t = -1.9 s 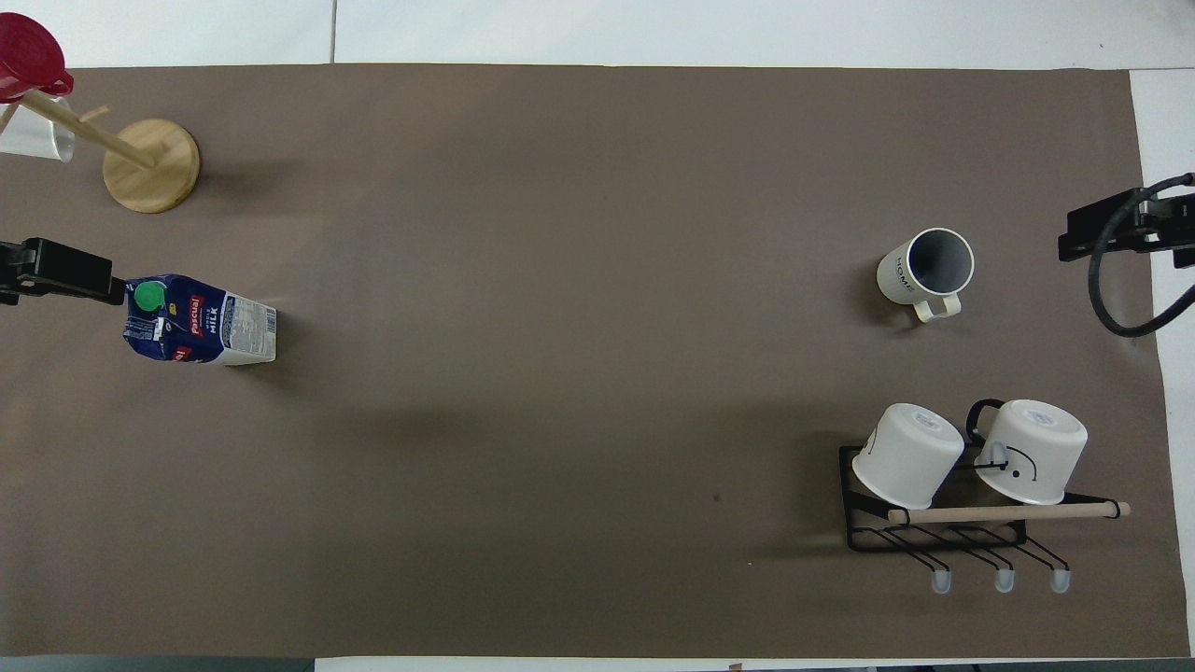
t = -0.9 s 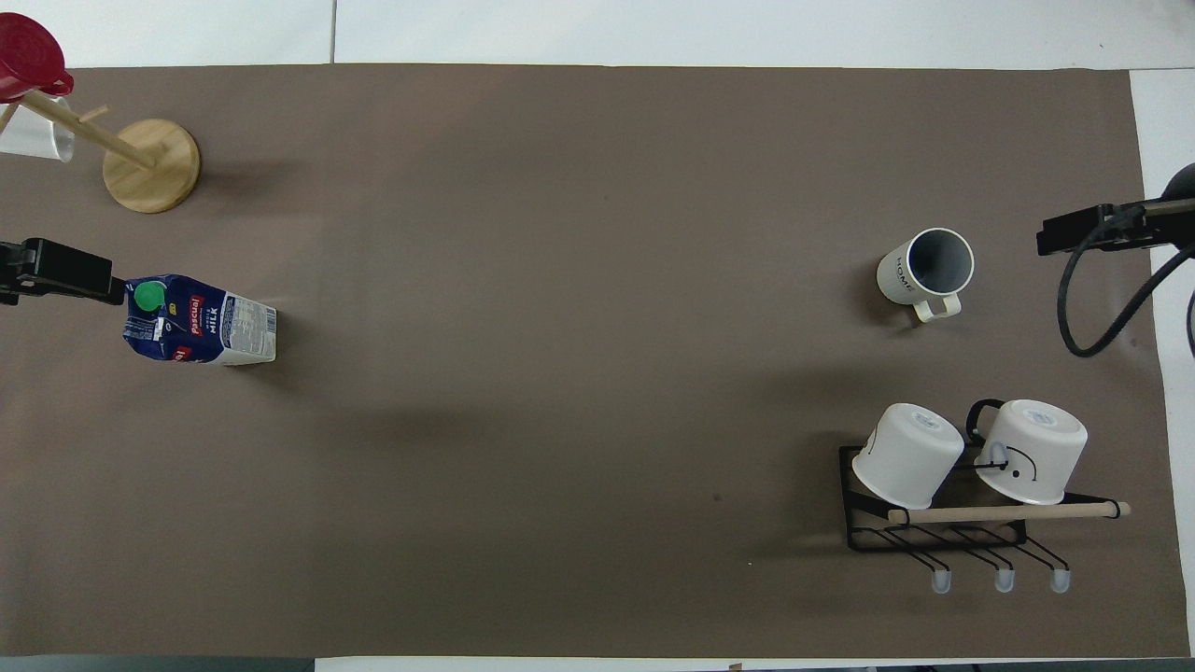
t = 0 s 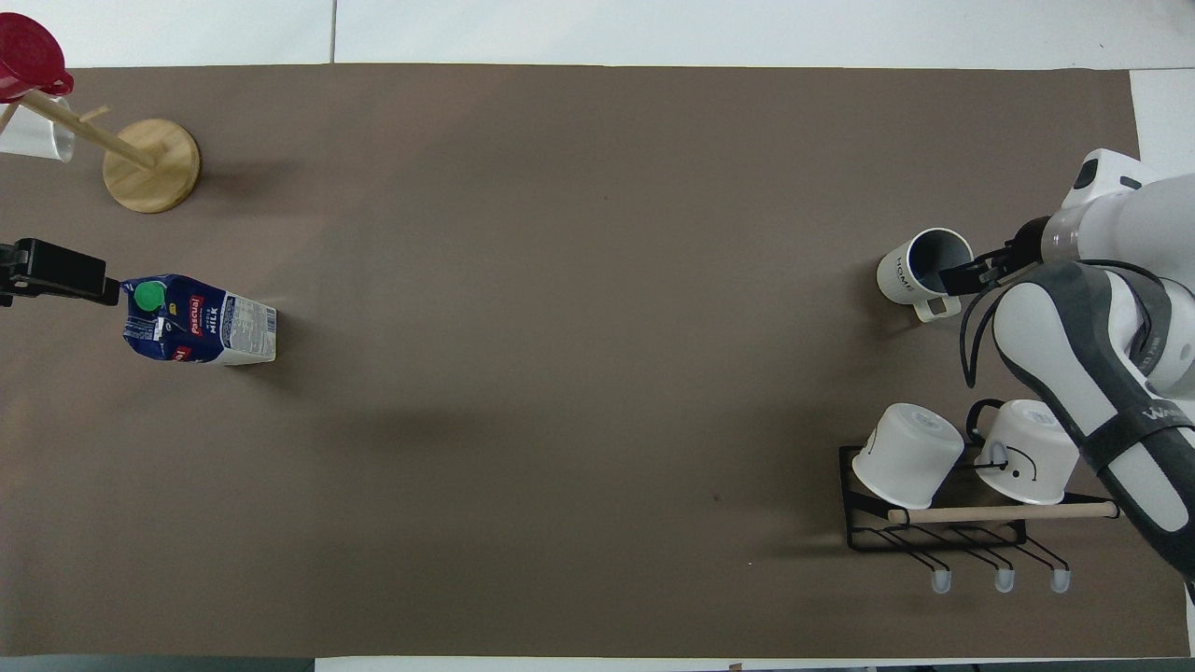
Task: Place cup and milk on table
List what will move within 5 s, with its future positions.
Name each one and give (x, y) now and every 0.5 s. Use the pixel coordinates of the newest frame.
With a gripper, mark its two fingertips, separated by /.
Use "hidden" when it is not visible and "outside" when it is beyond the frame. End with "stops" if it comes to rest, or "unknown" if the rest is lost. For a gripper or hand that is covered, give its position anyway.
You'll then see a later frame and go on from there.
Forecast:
white mug with dark interior: (926, 271) (926, 272) (879, 255) (727, 279) (668, 315) (655, 332) stops
blue milk carton: (198, 321) (198, 321) (198, 321) (198, 321) (198, 321) (198, 321) (198, 321) (198, 321) (193, 317) (219, 302) (353, 296)
robot's left gripper: (105, 291)/(4, 293) (102, 291)/(1, 293) (102, 291)/(1, 294) (104, 292)/(3, 293) (120, 291)/(21, 293) (168, 296)/(82, 300) (187, 310)/(107, 317) (194, 310)/(121, 318) (169, 308)/(137, 311) (160, 282)/(126, 285) (311, 273)/(276, 277)
robot's right gripper: (1009, 250)/(947, 278) (972, 265)/(948, 276) (939, 250)/(936, 251) (749, 275)/(746, 275) (703, 311)/(700, 311) (686, 328)/(683, 328) (691, 327)/(682, 328) (734, 290)/(666, 295) (926, 265)/(835, 259) (1096, 319)/(999, 312) outside/(1100, 305)

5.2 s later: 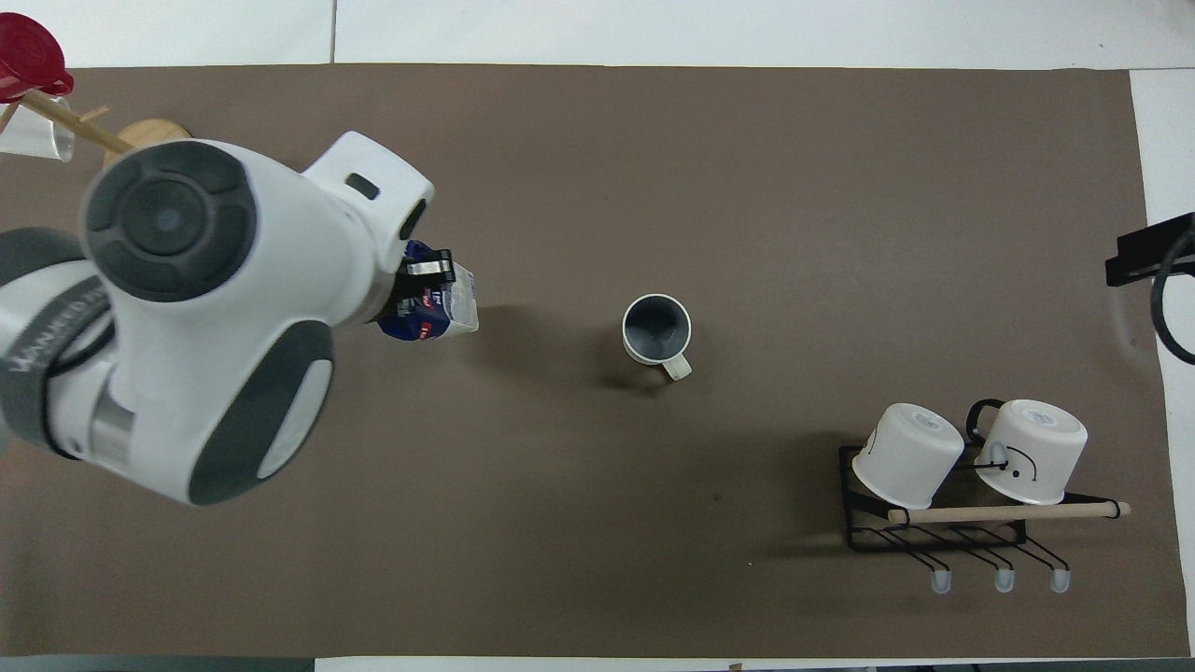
blue milk carton: (418, 293) (543, 310) hidden hidden hidden (568, 319) stops
robot's left gripper: (414, 282)/(379, 289) (542, 305)/(509, 311) (578, 317)/(548, 321) (578, 323)/(548, 327) (600, 310)/(524, 322) (479, 266)/(384, 284) (304, 246)/(206, 252) (185, 262)/(81, 262) (136, 272)/(31, 275) stops
robot's right gripper: outside/(1119, 274) outside/(1097, 267) (1190, 264)/(1076, 266) (1184, 267)/(1071, 269) (1176, 272)/(1064, 274) (1182, 284)/(1071, 284) (1183, 285)/(1071, 284) (1183, 285)/(1071, 284) (1182, 285)/(1071, 284) (1182, 285)/(1071, 284) (1178, 271)/(1068, 271)

